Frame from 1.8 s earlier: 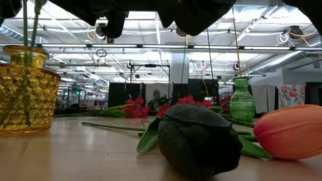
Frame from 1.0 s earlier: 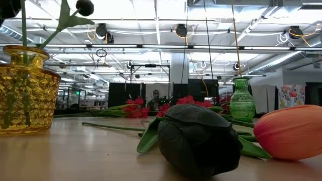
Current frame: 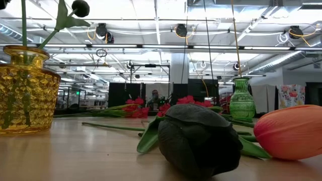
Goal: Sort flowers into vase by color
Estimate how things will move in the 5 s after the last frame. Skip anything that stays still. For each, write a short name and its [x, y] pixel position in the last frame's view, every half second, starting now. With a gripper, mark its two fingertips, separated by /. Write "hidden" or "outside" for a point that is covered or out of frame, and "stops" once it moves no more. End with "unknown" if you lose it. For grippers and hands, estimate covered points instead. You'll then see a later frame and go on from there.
large black tulip: [187, 138] [187, 138] [187, 138] [187, 138] [187, 138] [187, 138] [191, 127] [199, 101] [208, 75] [225, 43] [235, 24]
orange-red tulip: [274, 133] [274, 133] [274, 133] [274, 133] [274, 133] [274, 133] [268, 132] [251, 129] [234, 127] [227, 127] [226, 127]
robot's left gripper: outside outside outside outside outside outside outside outside outside outside [161, 2]/outside
robot's right gripper: outside [176, 52]/[163, 53] [171, 29]/[171, 54] [156, 82]/[168, 96] [147, 111]/[160, 117] [148, 113]/[151, 114] [137, 127]/[149, 129] [145, 124]/[146, 124] [165, 79]/[165, 79] [187, 44]/[187, 44] [199, 24]/[199, 24]

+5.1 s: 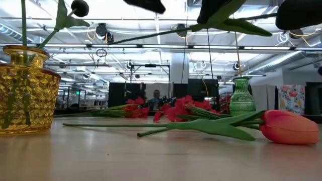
large black tulip: [236, 21] [234, 18] [226, 19] [221, 20] hidden hidden hidden hidden hidden hidden hidden
robot's left gripper: [163, 12]/[156, 3] [159, 31]/[153, 28] [154, 35]/[151, 35] [156, 23]/[155, 23] outside outside outside outside outside outside outside
robot's right gripper: [198, 23]/[198, 23] [195, 20]/[195, 20] [188, 14]/[188, 14] outside/[191, 5] outside outside outside outside outside outside outside

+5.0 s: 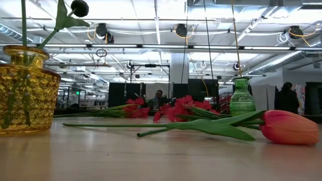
large black tulip: hidden [162, 2] [154, 4] hidden hidden hidden hidden [21, 12] [21, 20] [17, 25] [13, 26]

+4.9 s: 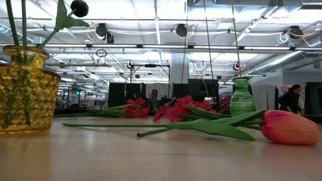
large black tulip: [13, 26] [15, 28] [19, 30] stops
orange-red tulip: [226, 127] [226, 127] [226, 127] [226, 127] [226, 127] [226, 127] [228, 119] [234, 83] [241, 47] [209, 14] hidden
robot's right gripper: outside outside outside outside outside/[197, 10] [226, 47]/[218, 65] [251, 90]/[238, 101] [231, 127]/[225, 129] [237, 129]/[237, 129] [250, 4]/[250, 4] outside

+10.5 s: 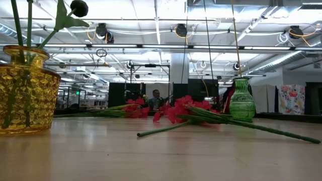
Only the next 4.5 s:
orange-red tulip: hidden hidden hidden hidden [233, 30] [231, 30] [227, 31] [224, 28] [224, 23] [235, 26]

